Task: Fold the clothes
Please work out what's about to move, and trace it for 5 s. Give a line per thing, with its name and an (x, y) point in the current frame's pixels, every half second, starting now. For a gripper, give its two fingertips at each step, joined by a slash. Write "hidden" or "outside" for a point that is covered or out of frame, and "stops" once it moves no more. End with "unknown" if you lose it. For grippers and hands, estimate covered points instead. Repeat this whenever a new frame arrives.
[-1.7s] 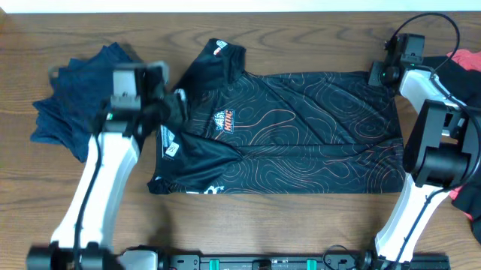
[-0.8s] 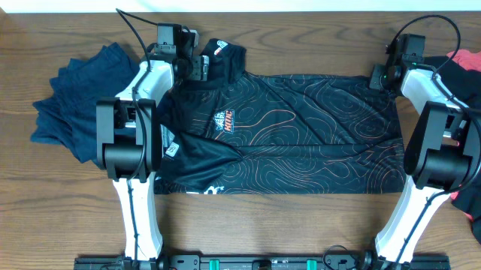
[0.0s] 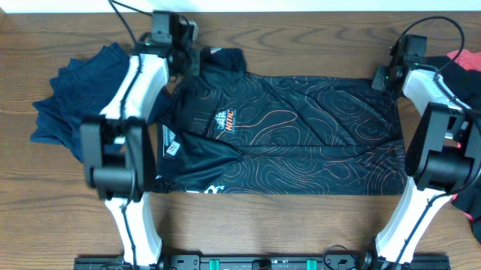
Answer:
black printed jersey: (275, 132) (281, 140) (281, 157) (281, 161) stops
robot's left gripper: (194, 62)/(195, 62) (187, 89)/(188, 89) (181, 126)/(182, 126) (179, 145)/(180, 145) (179, 154)/(180, 154) (175, 155)/(183, 154) (195, 134)/(211, 135) (227, 130)/(245, 133) (232, 141)/(237, 142) (233, 141)/(233, 141) (258, 160)/(259, 160)
robot's right gripper: (386, 83)/(386, 83) (405, 92)/(405, 92) (418, 124)/(418, 124) (417, 142)/(417, 142) (407, 157)/(416, 159) (406, 159)/(416, 161) (401, 160)/(414, 164) stops

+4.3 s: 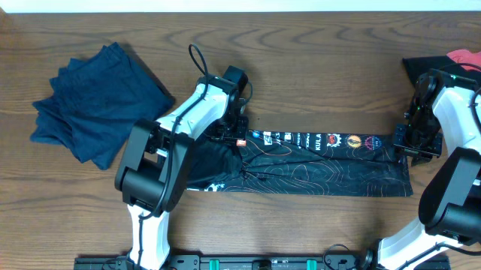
robot's left gripper: (233, 144)/(234, 144) (246, 149)/(246, 149) (262, 165)/(264, 166) (260, 164)/(264, 166) (238, 122)/(252, 126) (230, 121)/(245, 125) (231, 122)/(246, 126) (238, 130)/(239, 130) (247, 148)/(248, 149) (236, 138)/(253, 146) (208, 122)/(234, 127)

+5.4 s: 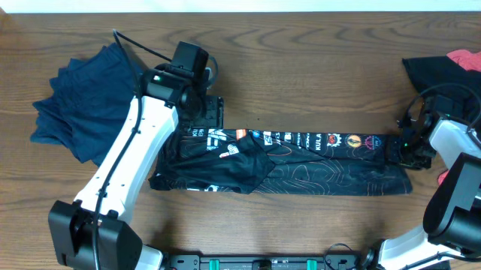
black printed jersey: (280, 162) (299, 159) (298, 159) (284, 159) (278, 159) stops
robot's left gripper: (194, 119)/(220, 120) (184, 117)/(209, 116) (177, 117)/(204, 115) (177, 118)/(204, 115) (177, 118)/(204, 115) (177, 118)/(204, 115) (176, 119)/(204, 116) (176, 120)/(204, 117) (177, 119)/(204, 117) (175, 120)/(206, 117) (176, 145)/(209, 143)
robot's right gripper: (389, 162)/(399, 164) (408, 161)/(408, 161) (401, 149)/(401, 149) (348, 149)/(348, 149) (319, 147)/(325, 147) (318, 150)/(327, 150) (330, 158)/(345, 158) (330, 161)/(330, 161) (299, 181)/(301, 180) (305, 174)/(310, 172) (329, 136)/(355, 134)

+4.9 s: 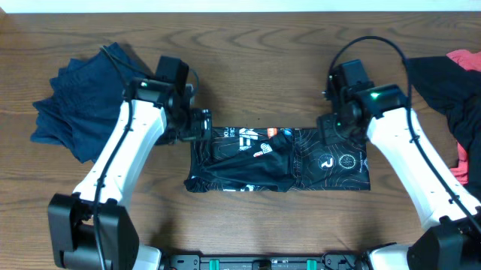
black printed jersey: (277, 159) (278, 159) (273, 158) (245, 155) (252, 156) (259, 157) (265, 158) stops
robot's left gripper: (175, 138)/(209, 135) (184, 164)/(216, 163) (208, 163)/(217, 162) (177, 145)/(177, 144) (211, 137)/(212, 137) (274, 157)/(276, 158) (278, 155)/(287, 160) (282, 146)/(298, 156) (196, 109)/(216, 109) (213, 132)/(231, 131) (224, 143)/(242, 144)
robot's right gripper: (324, 136)/(349, 133) (335, 138)/(361, 137) (335, 139)/(362, 139) (348, 138)/(375, 139) (355, 137)/(382, 140) (355, 140)/(383, 142) (355, 141)/(383, 143) (343, 139)/(368, 139) (281, 144)/(301, 131) (286, 149)/(305, 141) (321, 144)/(341, 143)

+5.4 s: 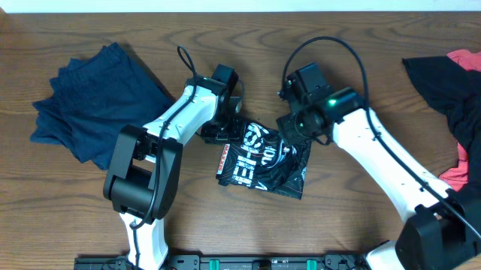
black printed jersey: (265, 158) (265, 159) (265, 159) (265, 159) (265, 159) (266, 159) (267, 160) (268, 160) (268, 160) (260, 155) (233, 141)
robot's left gripper: (224, 143)/(242, 144) (224, 143)/(242, 144) (224, 143)/(242, 144) (224, 143)/(242, 144) (224, 143)/(242, 144) (224, 143)/(242, 144) (219, 142)/(241, 143) (223, 118)/(252, 122) (230, 131)/(258, 136) (253, 142)/(254, 142) (196, 116)/(197, 116)
robot's right gripper: (282, 133)/(303, 126) (302, 135)/(303, 135) (331, 138)/(341, 136) (280, 142)/(290, 138) (272, 161)/(281, 157) (310, 183)/(318, 180) (334, 161)/(344, 160) (318, 152)/(332, 151) stops

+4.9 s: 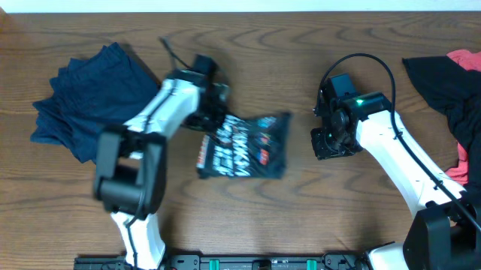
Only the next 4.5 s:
black printed jersey: (244, 146) (187, 122) (130, 97) (101, 88) (101, 87) (100, 88) (98, 90) stops
robot's left gripper: (215, 128)/(216, 128) (129, 78)/(130, 78) (74, 66)/(75, 66) (44, 81)/(62, 78) (43, 90)/(72, 82) (63, 124)/(86, 114) (55, 132)/(82, 115) (119, 91)/(155, 84) (149, 124)/(187, 125) (132, 147)/(176, 154)
robot's right gripper: (317, 153)/(330, 151) (318, 152)/(331, 151) (318, 152)/(332, 150) (318, 152)/(332, 151) (318, 151)/(332, 149) (319, 153)/(333, 151) (317, 148)/(333, 146) (299, 89)/(332, 88) (346, 106)/(382, 112) (376, 142)/(421, 153)

